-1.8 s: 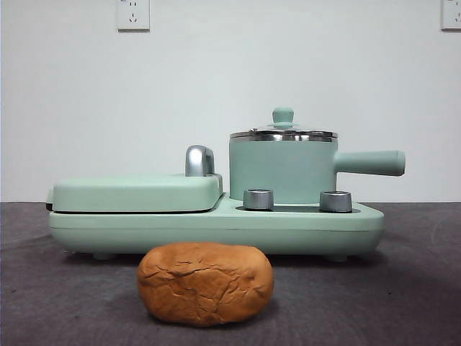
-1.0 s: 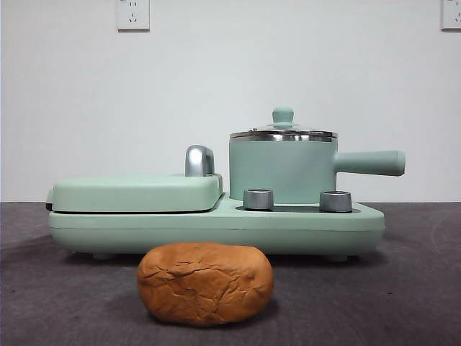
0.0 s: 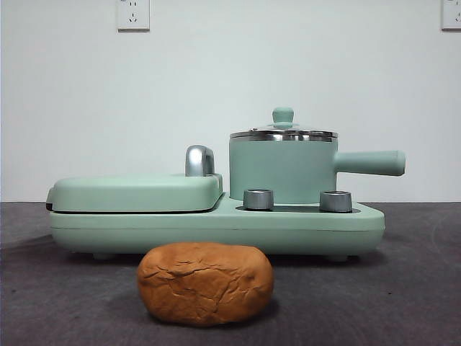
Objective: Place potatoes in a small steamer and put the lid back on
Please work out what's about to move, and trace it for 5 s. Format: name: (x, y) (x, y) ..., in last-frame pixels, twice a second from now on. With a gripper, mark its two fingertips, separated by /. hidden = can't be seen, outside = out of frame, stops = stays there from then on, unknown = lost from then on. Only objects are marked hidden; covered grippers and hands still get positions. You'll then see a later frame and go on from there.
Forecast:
glass lid with green knob: (283, 128) (283, 128) (283, 128) (283, 128) (283, 128) (283, 128) (283, 128) (283, 128) (283, 123) (273, 110) (249, 74)
left gripper: outside outside outside (192, 64)/(218, 54) (241, 90)/(268, 83) (272, 109)/(297, 106) (280, 116)/(298, 114) (281, 118)/(297, 115) (281, 113)/(296, 110) (274, 96)/(288, 93) (250, 56)/(265, 53)

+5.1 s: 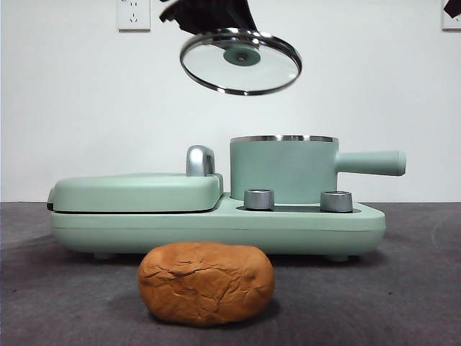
glass lid with green knob: (241, 61) (165, 67) (79, 43) (51, 19) (47, 22) stops
brown potato: (205, 284) (205, 284) (205, 284) (205, 284) (206, 283) (225, 226) (279, 90) (292, 99) hidden hidden hidden
left gripper: (241, 42)/(256, 38) (170, 43)/(185, 38) (85, 17)/(104, 14) (54, 0)/(73, 0) stops
right gripper: (447, 13)/(460, 28) (407, 17)/(421, 31) (325, 86)/(331, 102) (241, 194)/(250, 198) (205, 267)/(224, 258) (226, 229)/(262, 222) (267, 80)/(318, 88) (281, 92)/(323, 94) (279, 132)/(309, 131) (273, 143)/(305, 143) (305, 57)/(346, 64)

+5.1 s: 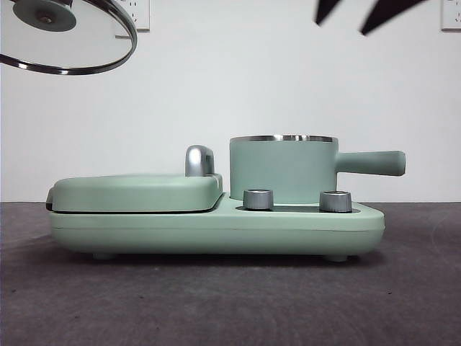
glass lid with green knob: (45, 25) (46, 25) (101, 34) (201, 73) (250, 103) (274, 116) (279, 122) (282, 124) (282, 126) stops
left gripper: (50, 1)/(70, 0) (51, 1)/(71, 0) (109, 13)/(128, 10) (200, 53)/(215, 48) (248, 86)/(263, 81) (272, 100)/(287, 96) (277, 108)/(292, 105) (280, 112)/(295, 109) (281, 115)/(296, 113) stops
right gripper: (318, 23)/(363, 32) (395, 79)/(448, 89) (458, 76)/(460, 90) stops

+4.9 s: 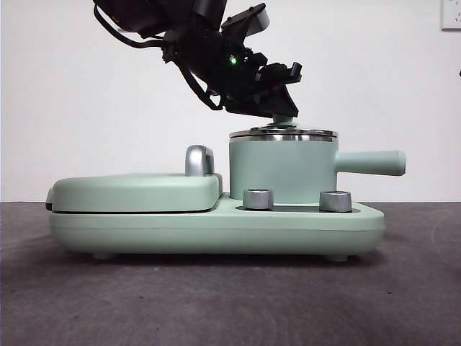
left gripper: (282, 117)/(297, 114) (274, 117)/(293, 113) (237, 69)/(259, 56) (183, 92)/(207, 75) (125, 90)/(147, 70) (105, 84)/(117, 72) (68, 83)/(73, 77) outside outside outside outside
right gripper: (460, 74)/(460, 87) (460, 74)/(460, 87) (451, 74)/(460, 88) (403, 83)/(447, 95) (351, 114)/(384, 124) (328, 117)/(343, 125) (323, 104)/(329, 111) (319, 97)/(325, 104) (318, 94)/(323, 102) (319, 92)/(325, 99) (407, 78)/(412, 85)

